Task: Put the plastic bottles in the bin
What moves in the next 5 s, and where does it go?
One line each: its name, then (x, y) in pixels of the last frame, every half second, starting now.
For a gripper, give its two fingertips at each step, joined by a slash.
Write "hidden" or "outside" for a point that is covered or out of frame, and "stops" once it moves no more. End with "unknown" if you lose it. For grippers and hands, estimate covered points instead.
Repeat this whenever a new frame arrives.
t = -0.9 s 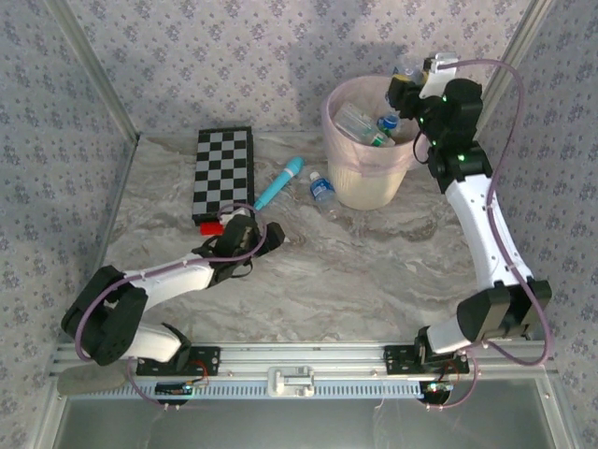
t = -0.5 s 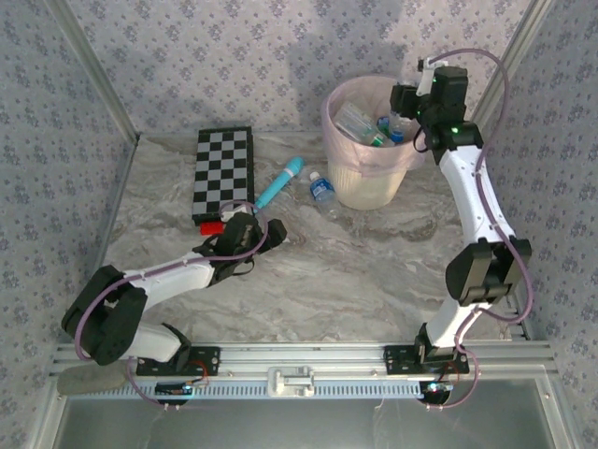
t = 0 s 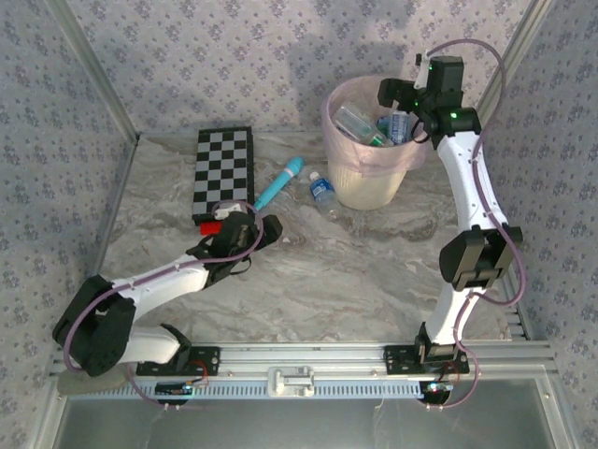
blue-label plastic bottle with white cap: (324, 195) (324, 195) (324, 195) hidden hidden hidden hidden (305, 199) (318, 164) (365, 107) (383, 90)
robot's left gripper: (249, 237)/(275, 223) (229, 226)/(254, 210) (215, 228)/(240, 211) (209, 240)/(233, 222) (207, 241)/(231, 223) (207, 241)/(231, 223) (207, 242)/(232, 223) (210, 240)/(235, 222) stops
robot's right gripper: (387, 88)/(422, 93) (365, 119)/(401, 118) (314, 195)/(344, 189) (296, 200)/(326, 191) (306, 211)/(330, 192) (310, 215)/(330, 200) (311, 215)/(324, 206) (307, 216)/(321, 207) (311, 181)/(325, 174) (358, 123)/(375, 120) (376, 110)/(394, 108)

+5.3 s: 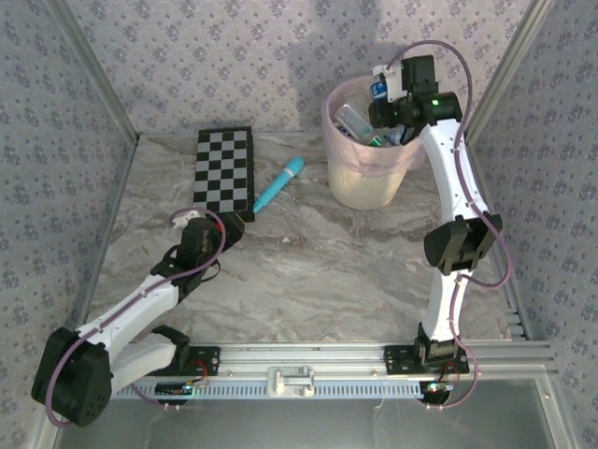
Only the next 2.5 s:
blue-label plastic bottle with white cap: (380, 96) hidden hidden hidden (388, 113) (388, 113)
robot's left gripper: (211, 239)/(235, 220) (210, 239)/(234, 221) (209, 240)/(233, 222) (175, 231)/(202, 212) (154, 226)/(186, 211) (161, 223)/(192, 216)
robot's right gripper: (376, 115)/(393, 111) (372, 116)/(401, 108) (373, 116)/(398, 111) (383, 151)/(423, 146) (393, 217)/(428, 219) (406, 215)/(439, 220)

